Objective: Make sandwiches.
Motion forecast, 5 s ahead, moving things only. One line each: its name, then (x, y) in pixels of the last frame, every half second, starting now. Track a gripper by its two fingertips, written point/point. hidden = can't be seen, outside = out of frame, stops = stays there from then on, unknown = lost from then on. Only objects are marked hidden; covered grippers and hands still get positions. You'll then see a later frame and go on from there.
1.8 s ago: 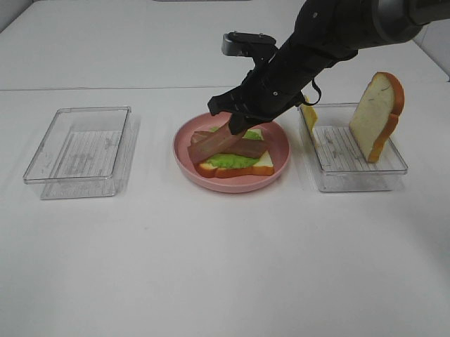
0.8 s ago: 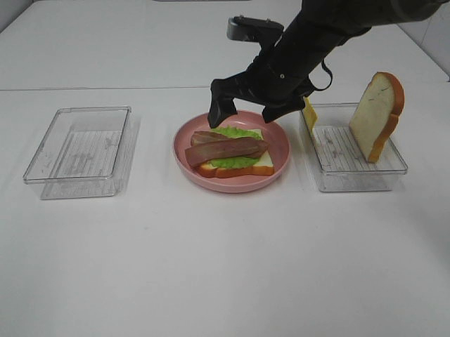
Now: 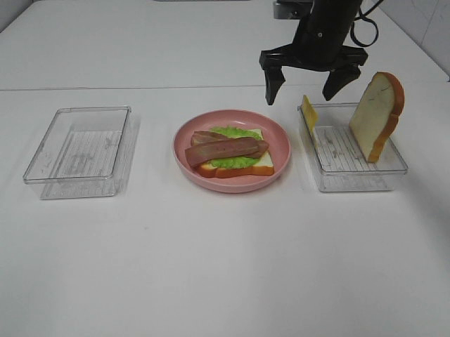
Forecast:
yellow cheese slice: (309, 118) (309, 118) (309, 118) (309, 118) (309, 118) (310, 119) (310, 119) (311, 110) (302, 80) (253, 61) (192, 86)
black robot gripper: (270, 104)/(327, 99) (276, 108)/(332, 112) (273, 114)/(327, 117) (277, 114)/(324, 118) (292, 117)/(316, 115) (303, 119)/(316, 118) (306, 120)/(315, 118) (309, 109)/(315, 107) (301, 75)/(308, 73) (255, 53)/(262, 52) (192, 80)/(200, 79)

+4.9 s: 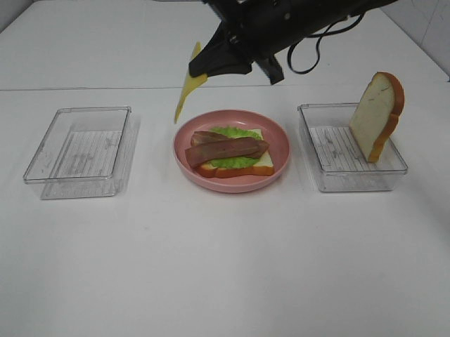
yellow cheese slice: (191, 81) (198, 105) (210, 120) (225, 127) (234, 135) (237, 140) stops
black robot gripper: (191, 75)/(199, 74) (196, 100)/(204, 99) (208, 115)/(216, 114) (230, 125)/(237, 123) (233, 128)/(256, 128) (225, 109)/(271, 109) (262, 61)/(320, 59) (342, 17)/(407, 14) (373, 41)/(437, 46) (366, 72)/(426, 79) (357, 96)/(414, 104)

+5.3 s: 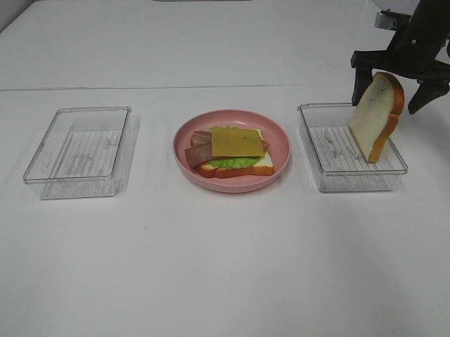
white bread slice: (377, 117) (375, 117) (362, 104) (349, 91) (296, 62) (231, 107) (230, 121) (232, 129) (238, 135) (241, 138) (241, 138)
black robot gripper: (354, 105)/(411, 113) (372, 107)/(394, 100) (361, 93)/(384, 89) (351, 79)/(375, 78) (300, 50)/(325, 58) (236, 95)/(262, 103) (234, 111)/(259, 117) (230, 113)/(263, 126) (227, 115)/(276, 138) (259, 105)/(302, 120) (320, 97)/(375, 96)

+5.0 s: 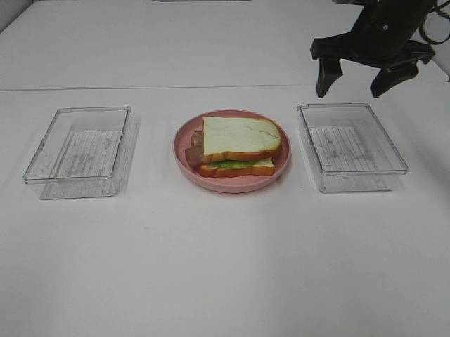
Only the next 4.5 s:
black robot gripper: (320, 97)/(375, 96) (369, 115)/(430, 112) (407, 156)/(449, 154) outside outside outside outside outside outside outside

